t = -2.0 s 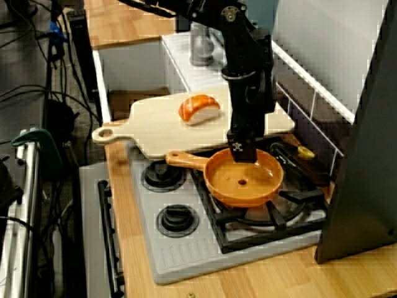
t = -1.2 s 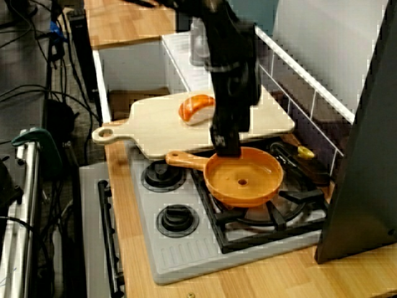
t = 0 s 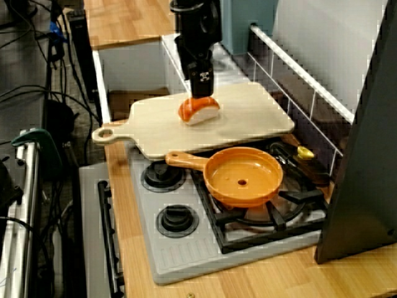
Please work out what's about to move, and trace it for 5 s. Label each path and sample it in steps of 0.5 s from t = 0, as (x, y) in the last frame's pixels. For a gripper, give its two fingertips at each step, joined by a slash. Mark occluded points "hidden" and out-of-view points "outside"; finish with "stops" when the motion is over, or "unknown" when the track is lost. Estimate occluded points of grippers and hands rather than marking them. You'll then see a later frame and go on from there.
toy salmon sushi: (199, 109) (199, 109) (202, 106) (202, 106) (202, 106) (205, 105) (218, 96) (228, 96) (224, 123) (226, 133) (236, 138)
black robot gripper: (203, 96)/(193, 79) (194, 103)/(178, 89) (197, 114)/(177, 101) (198, 118)/(179, 104) (199, 121)/(180, 107) (201, 126)/(186, 112) (211, 114)/(200, 104) (217, 110)/(211, 102) (207, 139)/(205, 129) (205, 151)/(206, 138) (214, 158)/(216, 143)

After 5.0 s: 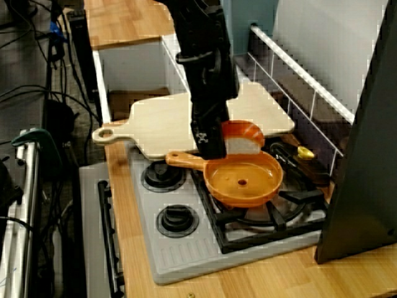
toy salmon sushi: (236, 138) (235, 161) (234, 174) stops
black robot gripper: (214, 158)/(216, 143) (221, 164)/(225, 144) (224, 161)/(228, 138) (228, 155)/(231, 133) (236, 158)/(237, 136) (240, 168)/(241, 145) (243, 173)/(243, 151) (238, 180)/(239, 156) (233, 182)/(236, 158) (232, 181)/(234, 158) (230, 181)/(233, 157)

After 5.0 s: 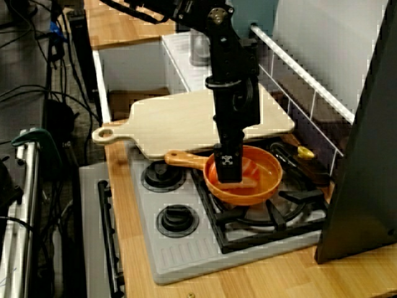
toy salmon sushi: (234, 173) (234, 175) (232, 172) (231, 145) (236, 108) (245, 89) (233, 97) (219, 95) (214, 94) (210, 97) (207, 102)
black robot gripper: (230, 181)/(233, 157) (230, 188)/(233, 165) (228, 186)/(231, 168) (228, 157)/(230, 143) (235, 121)/(236, 108) (244, 102)/(245, 89) (229, 109)/(233, 98) (213, 107)/(222, 97) (206, 105)/(220, 95) (201, 106)/(220, 95) (201, 108)/(221, 95)

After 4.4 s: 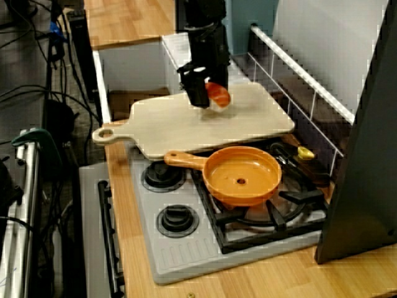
toy salmon sushi: (210, 96) (208, 101) (205, 106) stops
black robot gripper: (201, 106)/(220, 95) (201, 108)/(221, 95) (200, 109)/(222, 95) (199, 111)/(220, 97) (196, 113)/(217, 98) (195, 115)/(214, 100) (193, 131)/(209, 111) (183, 153)/(199, 129) (180, 144)/(196, 122) (177, 112)/(191, 93) (180, 106)/(195, 87)

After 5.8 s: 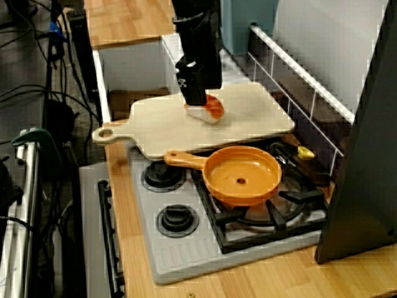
toy salmon sushi: (204, 108) (204, 108) (204, 108) (203, 110) (209, 113) (219, 125) (226, 135) (235, 134) (241, 153) (244, 165) (244, 165)
black robot gripper: (197, 104)/(213, 88) (201, 108)/(216, 91) (201, 114)/(217, 97) (200, 119)/(215, 104) (206, 124)/(220, 110) (214, 139)/(230, 124) (220, 151)/(238, 136) (228, 151)/(246, 135) (230, 160)/(249, 139) (221, 156)/(240, 132) (194, 152)/(211, 128)

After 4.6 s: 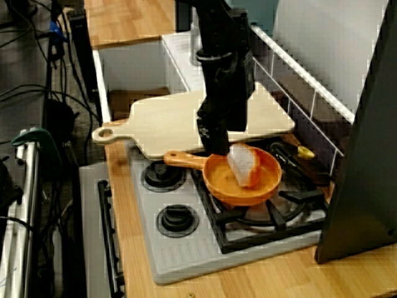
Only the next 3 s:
black robot gripper: (218, 153)/(237, 130) (188, 151)/(204, 127) (168, 158)/(183, 133) (173, 162)/(187, 136) (177, 171)/(190, 142) (179, 174)/(191, 148) (181, 178)/(192, 155)

